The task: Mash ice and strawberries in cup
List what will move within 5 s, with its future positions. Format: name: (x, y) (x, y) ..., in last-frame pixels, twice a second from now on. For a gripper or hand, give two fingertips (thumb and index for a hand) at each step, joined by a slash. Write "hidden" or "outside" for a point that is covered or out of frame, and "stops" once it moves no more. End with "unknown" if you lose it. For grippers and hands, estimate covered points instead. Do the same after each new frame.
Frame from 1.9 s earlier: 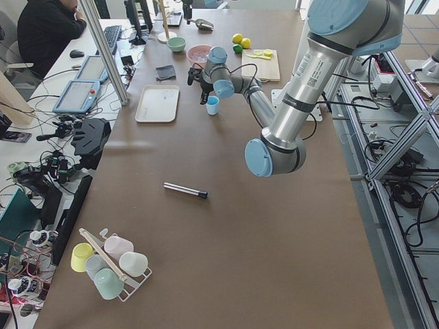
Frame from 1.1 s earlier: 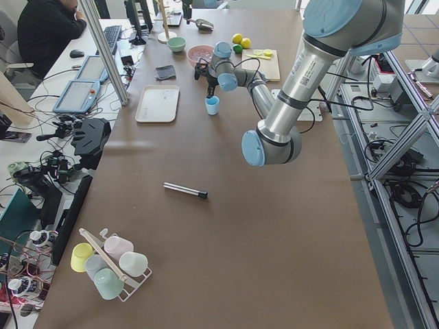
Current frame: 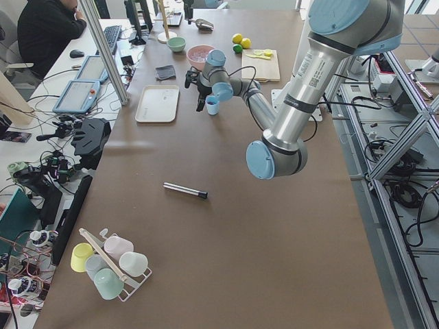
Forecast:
steel muddler with black tip: (186, 191) (186, 191) (186, 191) (186, 191) (186, 191) (186, 191) (186, 191) (185, 189) (183, 188) (182, 186) (181, 155)
seated person's hand: (75, 12)/(78, 10) (75, 12)/(78, 10) (75, 12)/(78, 10) (76, 12)/(78, 10) (76, 13)/(78, 10) (76, 13)/(78, 11) (72, 13)/(76, 13) (68, 13)/(73, 13) stops
robot's left gripper: (198, 112)/(200, 99) (179, 139)/(184, 125) (152, 174)/(160, 159) (150, 185)/(159, 170) (161, 188)/(170, 173) (169, 192)/(178, 177) (171, 193)/(180, 179) (174, 196)/(182, 183) (177, 194)/(181, 187) (175, 190)/(178, 185) (157, 154)/(159, 150)

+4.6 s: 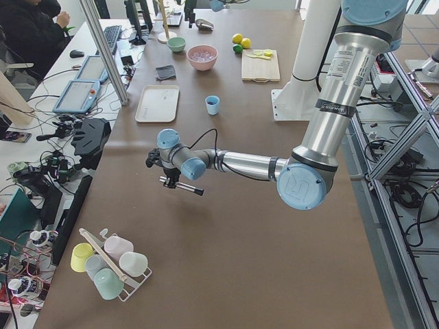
steel muddler with black tip: (182, 186) (180, 150) (179, 115) (181, 91) (186, 81) (193, 80) (201, 81) stops
seated person's hand: (62, 13)/(67, 13) (65, 14)/(70, 13) (69, 14)/(73, 12) stops
robot's left gripper: (174, 187)/(176, 183) (155, 148)/(156, 144) (159, 108)/(160, 103) (175, 88)/(176, 83) (179, 80)/(180, 76) (186, 82)/(187, 78) (197, 82)/(198, 78) (198, 85)/(199, 81) (199, 88)/(200, 85) (197, 84)/(198, 80) (190, 81)/(191, 77)
robot's right gripper: (190, 30)/(186, 23) (190, 29)/(186, 23) (190, 30)/(186, 24) (193, 32)/(189, 26) (193, 21)/(192, 15) (194, 10)/(193, 6) (200, 6)/(200, 1) (203, 5)/(203, 0) stops

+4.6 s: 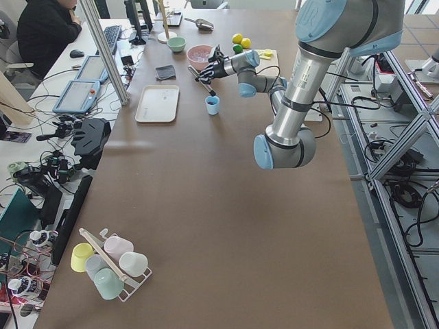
steel muddler with black tip: (202, 81) (201, 84) (199, 88) (193, 86) (186, 82) (183, 112) (180, 143) (185, 165) (193, 182) (198, 192) (198, 192)
robot's left gripper: (196, 81)/(197, 78) (189, 82)/(191, 79) (192, 87)/(193, 84) (192, 89)/(194, 86) (179, 83)/(180, 79) (161, 109)/(163, 104) (169, 146)/(170, 142) (183, 176)/(185, 171) (189, 191)/(191, 186) (186, 191)/(190, 182) (166, 193)/(172, 174)

